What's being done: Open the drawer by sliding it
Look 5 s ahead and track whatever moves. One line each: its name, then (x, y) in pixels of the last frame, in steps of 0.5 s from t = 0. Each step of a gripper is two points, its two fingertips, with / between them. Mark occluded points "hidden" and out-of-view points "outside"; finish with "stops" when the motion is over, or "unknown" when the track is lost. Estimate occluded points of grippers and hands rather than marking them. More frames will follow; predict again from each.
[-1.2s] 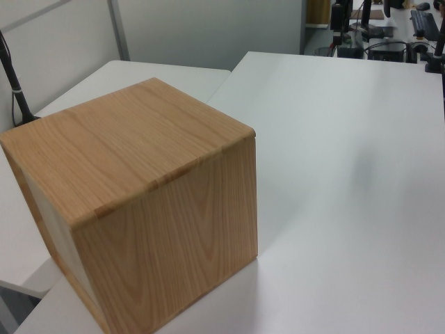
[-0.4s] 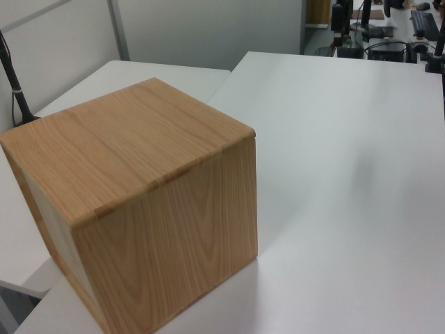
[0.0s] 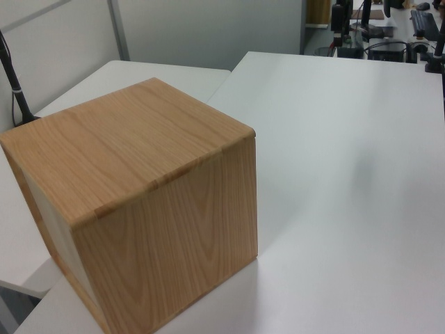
wooden drawer: hidden hidden hidden hidden hidden hidden hidden hidden hidden (207, 139) (241, 123)
gripper: (344, 36)/(338, 47) (344, 36)/(337, 48) (335, 42)/(328, 46) (298, 66)/(277, 62) (260, 93)/(238, 84) (232, 118)/(210, 109) (218, 127)/(202, 121) (211, 131)/(206, 129) (218, 128)/(214, 127) (248, 113)/(244, 112) (278, 99)/(276, 98)

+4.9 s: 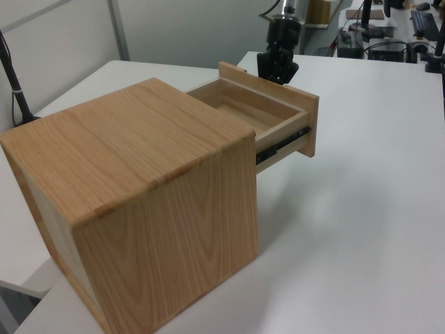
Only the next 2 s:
wooden drawer: (236, 125) (255, 116) stops
gripper: (274, 100)/(271, 100) (292, 92)/(290, 91) (300, 84)/(291, 82) (330, 55)/(314, 63) (339, 31)/(326, 44)

